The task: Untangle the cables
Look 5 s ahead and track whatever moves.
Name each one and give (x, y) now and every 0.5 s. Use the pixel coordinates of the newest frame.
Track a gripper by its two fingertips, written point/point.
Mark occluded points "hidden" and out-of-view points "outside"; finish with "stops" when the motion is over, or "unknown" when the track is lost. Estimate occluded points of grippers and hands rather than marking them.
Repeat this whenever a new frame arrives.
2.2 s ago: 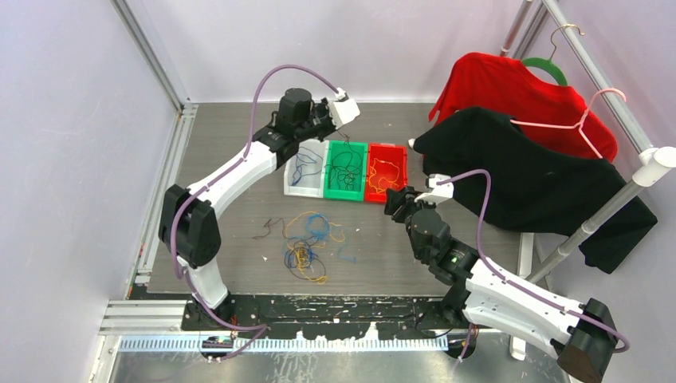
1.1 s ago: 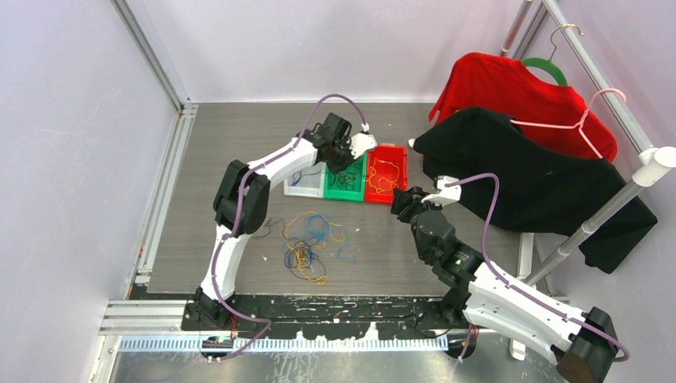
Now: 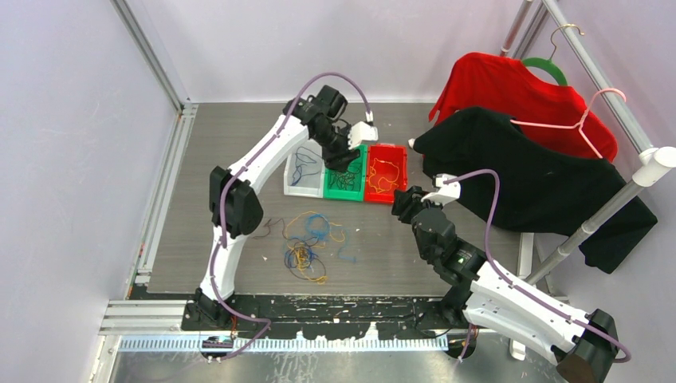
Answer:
brown cable: (293, 249) (293, 249) (293, 249) (293, 249) (293, 249) (293, 249) (294, 247) (302, 237) (305, 223) (300, 167) (271, 124)
yellow cable: (308, 249) (308, 249) (308, 249) (308, 249) (308, 249) (308, 249) (308, 250) (309, 248) (310, 245) (309, 239) (294, 224)
robot's left gripper: (346, 161)/(347, 172) (345, 174)/(345, 176) (337, 162)/(340, 188) (298, 188)/(292, 217) (291, 212)/(276, 238) (289, 225)/(280, 238) (283, 223)/(283, 223) (291, 183)/(291, 184) (296, 150)/(297, 151) (286, 70)/(287, 72) outside
robot's right gripper: (397, 190)/(410, 193) (396, 190)/(409, 193) (395, 191)/(410, 193) (391, 189)/(410, 191) (371, 199)/(386, 197) (378, 196)/(392, 195) (376, 197)/(390, 196) (329, 191)/(349, 183) (303, 195)/(315, 186) (286, 206)/(293, 203) (285, 227)/(295, 223)

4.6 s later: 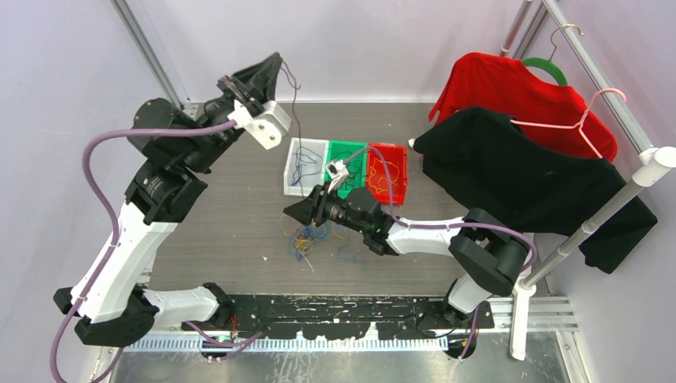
brown cable: (299, 153) (264, 117) (254, 106) (267, 106) (280, 126) (291, 151) (296, 193) (297, 219) (297, 232) (293, 231) (293, 224)
yellow cable: (308, 238) (291, 221) (288, 214) (292, 229) (293, 234) (297, 233) (300, 234) (304, 239) stops
robot's left gripper: (280, 54)/(281, 55) outside outside outside (242, 16)/(243, 17) (230, 38)/(231, 39) (271, 150)/(279, 159) (284, 179)/(292, 195) (297, 207)/(299, 217) (297, 205)/(300, 212) (289, 193)/(290, 194)
robot's right gripper: (285, 209)/(292, 206) (284, 231)/(294, 226) (294, 240)/(306, 237) (302, 229)/(327, 217) (284, 220)/(306, 198) (292, 185)/(292, 185) (294, 185)/(294, 185) (294, 193)/(294, 193) (293, 197)/(293, 197) (289, 195)/(289, 195) (298, 203)/(305, 192)

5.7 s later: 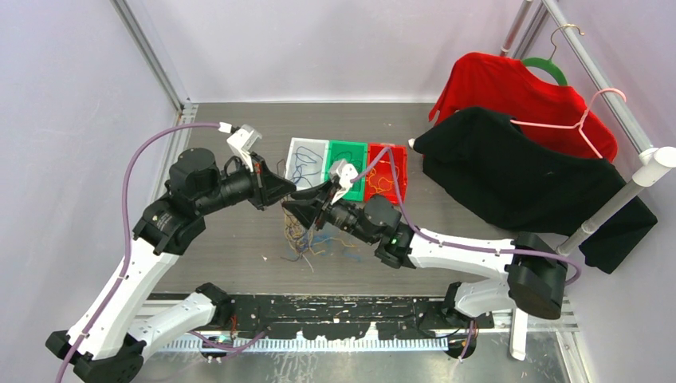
brown cable: (295, 215) (291, 208) (288, 200) (280, 174) (271, 145) (270, 141) (272, 151) stops
yellow cable: (303, 231) (297, 228) (295, 223) (294, 207) (289, 186) (283, 178) (283, 184) stops
blue cable: (319, 242) (312, 240) (307, 237) (304, 236) (304, 234) (303, 237) (299, 241) stops
robot's left gripper: (295, 184)/(295, 185) (295, 184)/(295, 184) (293, 173)/(294, 173) (281, 117)/(282, 117) (258, 72)/(258, 73) (255, 61)/(256, 62) (266, 82)/(266, 83) stops
robot's right gripper: (283, 202)/(290, 193) (280, 187)/(286, 182) (281, 216)/(288, 211) (290, 234)/(295, 230) (309, 241)/(311, 239) (297, 231)/(315, 218) (284, 187)/(300, 169) (280, 202)/(286, 193) (282, 198)/(294, 185) (282, 208)/(284, 199) (277, 208)/(278, 202)

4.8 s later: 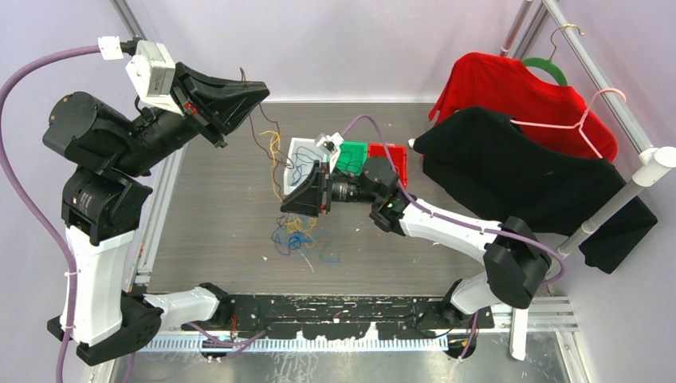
brown cable: (272, 154) (271, 154) (257, 126) (232, 110) (246, 116) (279, 116) (330, 106) (352, 112) (357, 125) (351, 129) (343, 129)
yellow cable: (284, 188) (283, 190) (284, 207) (298, 229) (297, 249) (288, 264) stops
robot's left gripper: (267, 85)/(267, 86) (265, 85)/(266, 86) (253, 70)/(254, 71) outside outside (277, 35)/(278, 36) (344, 52)/(345, 53) (365, 52)/(365, 53) (356, 83)/(356, 84) (343, 65)/(343, 66) (334, 68)/(334, 69)
robot's right gripper: (281, 207)/(282, 202) (269, 210)/(270, 208) (289, 221)/(289, 221) (303, 244)/(303, 244) (295, 251)/(311, 240) (311, 218)/(330, 205) (373, 187)/(392, 186) (394, 184)/(411, 187) stops

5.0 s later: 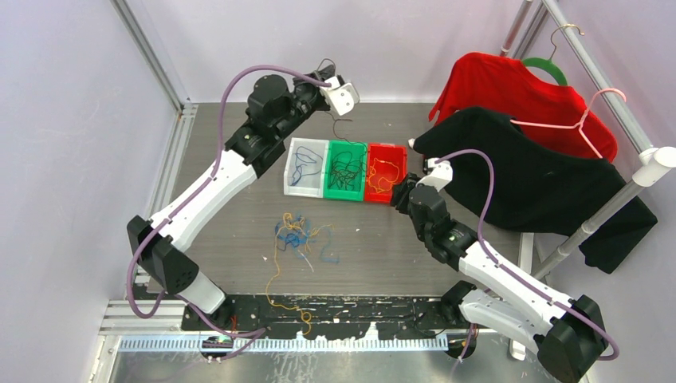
brown cable: (342, 129) (339, 127) (339, 140) (342, 159) (345, 167) stops
robot's left gripper: (333, 67)/(334, 68) (328, 60)/(329, 61) (333, 76)/(333, 77) (347, 118)/(347, 119) (364, 134)/(364, 135) (357, 149)/(357, 149) (351, 131)/(365, 154) (324, 137)/(336, 158) (334, 153)/(338, 161) (344, 162)/(344, 163) (347, 138)/(356, 151)

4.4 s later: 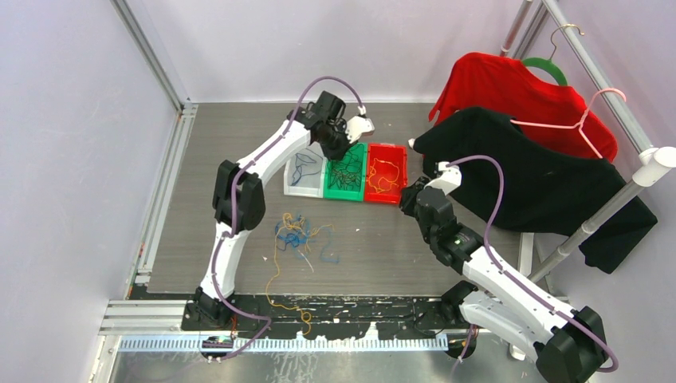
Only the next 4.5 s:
yellow cable: (290, 262) (290, 262) (290, 262) (290, 262) (290, 262) (290, 262) (290, 262) (289, 261) (282, 252) (276, 244)
robot's left gripper: (343, 158)/(343, 159) (345, 147)/(354, 160) (354, 134)/(361, 146) (353, 159)/(353, 160) (349, 150)/(356, 161) (331, 118)/(345, 143) (271, 207)/(280, 227) (271, 223)/(280, 243) (257, 191)/(267, 213) (259, 203)/(269, 227)
robot's right gripper: (404, 189)/(408, 191) (407, 190)/(411, 192) (407, 191)/(412, 193) (409, 191)/(412, 192) (409, 192)/(412, 193) (387, 192)/(400, 194) (367, 194)/(378, 194) (369, 193)/(378, 194) stops

